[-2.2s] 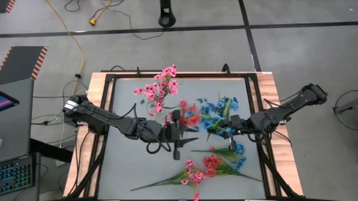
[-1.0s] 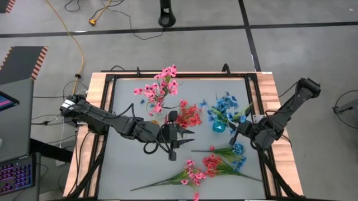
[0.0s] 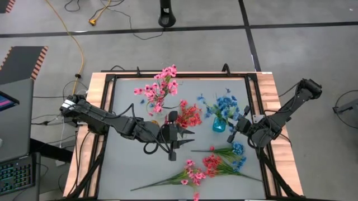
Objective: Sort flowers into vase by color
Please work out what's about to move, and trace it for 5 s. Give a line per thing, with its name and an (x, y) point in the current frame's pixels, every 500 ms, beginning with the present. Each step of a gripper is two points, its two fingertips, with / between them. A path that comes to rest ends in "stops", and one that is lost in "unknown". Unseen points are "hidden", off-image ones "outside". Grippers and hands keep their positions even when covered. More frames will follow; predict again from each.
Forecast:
robot's left gripper: (194, 134)/(194, 139) (193, 134)/(193, 140) (191, 139)/(191, 144) (185, 152)/(184, 157) (178, 162)/(177, 167) (172, 174)/(171, 181) (174, 181)/(172, 190) (176, 176)/(176, 185) (176, 174)/(176, 182) (174, 177)/(174, 185) (175, 176)/(175, 180)
robot's right gripper: (221, 117)/(222, 114) (220, 121)/(225, 112) (223, 129)/(226, 120) (228, 139)/(230, 129) (230, 149)/(229, 138) (226, 156)/(225, 145) (225, 159)/(224, 148) (223, 157)/(222, 146) stops

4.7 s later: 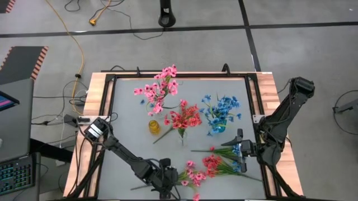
pink flower bunch: (178, 179) (179, 177) (181, 172) (180, 151) (147, 129) (133, 109) (130, 91) (138, 85) (148, 85) (153, 88) (153, 90)
robot's left gripper: (174, 176)/(175, 184) (175, 178)/(175, 178) (177, 177)/(177, 177) (176, 150)/(176, 150) (160, 134)/(160, 134) (132, 101)/(132, 101) (137, 87)/(137, 87) (147, 87)/(147, 87) (153, 88)/(154, 90) (154, 88)/(157, 93) (152, 92)/(156, 98)
robot's right gripper: (222, 156)/(221, 145) (222, 156)/(221, 145) (222, 156)/(221, 145) (222, 156)/(221, 145) (222, 156)/(221, 145) (222, 155)/(221, 145) (217, 147)/(218, 137) stops

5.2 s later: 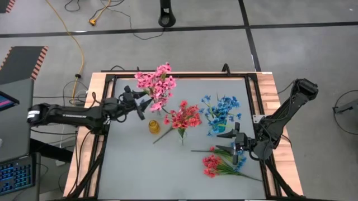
robot's left gripper: (149, 93)/(153, 99) (146, 102)/(149, 109) (147, 113)/(148, 121) (154, 126)/(155, 135) (166, 132)/(168, 141) (170, 128)/(172, 136) (171, 123)/(173, 131) (172, 126)/(172, 134) (172, 135)/(172, 143) (171, 138)/(172, 146) (162, 135)/(165, 142)

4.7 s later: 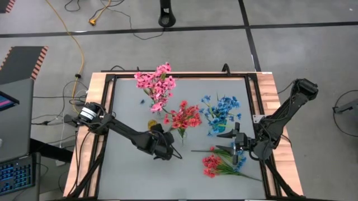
red flower bunch: (181, 121) (181, 121) (182, 123) (184, 126) (171, 140) (163, 149) (161, 156) (161, 158) (165, 156) (168, 155) (168, 158)
robot's left gripper: (167, 135)/(170, 142) (161, 135)/(165, 142) (161, 139)/(164, 144) (162, 143)/(162, 143) (151, 158)/(151, 158) (135, 176)/(135, 176) (135, 173)/(137, 179) (142, 166)/(144, 172) (156, 159)/(158, 165) (162, 154)/(164, 160) (162, 157)/(162, 158)

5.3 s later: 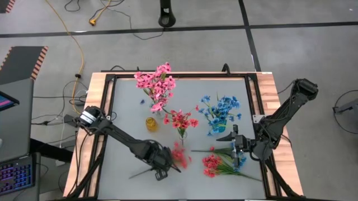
red flower bunch: (167, 162) (182, 175) (189, 158) (197, 141) (201, 127) (196, 121) (194, 123) (192, 125) (190, 127) stops
robot's left gripper: (163, 164)/(163, 165) (176, 175)/(176, 175) (200, 161)/(200, 161) (200, 135)/(200, 135) (197, 128)/(198, 128) (193, 124)/(194, 125) (194, 127)/(195, 129) (189, 128)/(190, 130) (187, 127)/(190, 131) (178, 130)/(180, 137) (173, 145)/(174, 153)
robot's right gripper: (216, 150)/(217, 140) (216, 150)/(217, 140) (216, 150)/(217, 140) (216, 150)/(217, 140) (216, 150)/(217, 140) (217, 150)/(217, 140) (217, 150)/(217, 140) (217, 150)/(217, 140) (217, 151)/(217, 141) (218, 154)/(217, 143) (226, 167)/(224, 156)

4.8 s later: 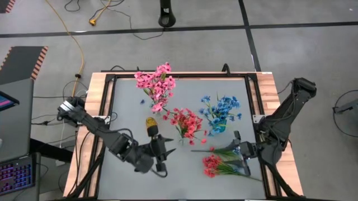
red flower bunch: (225, 168) (225, 168) (225, 168) (225, 167) (225, 166) (226, 166) (226, 166) (225, 168) (220, 173) (213, 176) (209, 175)
blue flower bunch: (226, 154) (226, 154) (226, 154) (227, 153) (227, 151) (227, 151) (228, 151) (228, 152) (227, 153) (220, 155) (213, 157)
robot's left gripper: (174, 140)/(175, 148) (173, 146)/(175, 154) (173, 146)/(175, 154) (173, 146)/(175, 154) (173, 146)/(175, 154) (173, 146)/(175, 154) (173, 147)/(175, 155) stops
robot's right gripper: (223, 163)/(220, 152) (227, 175)/(225, 166) (224, 181)/(223, 171) (225, 179)/(225, 169) (226, 178)/(226, 169) (227, 169)/(228, 160) (227, 172)/(228, 163) (227, 171)/(227, 167) (222, 174)/(222, 173) (211, 177)/(211, 176) (211, 166)/(211, 165)

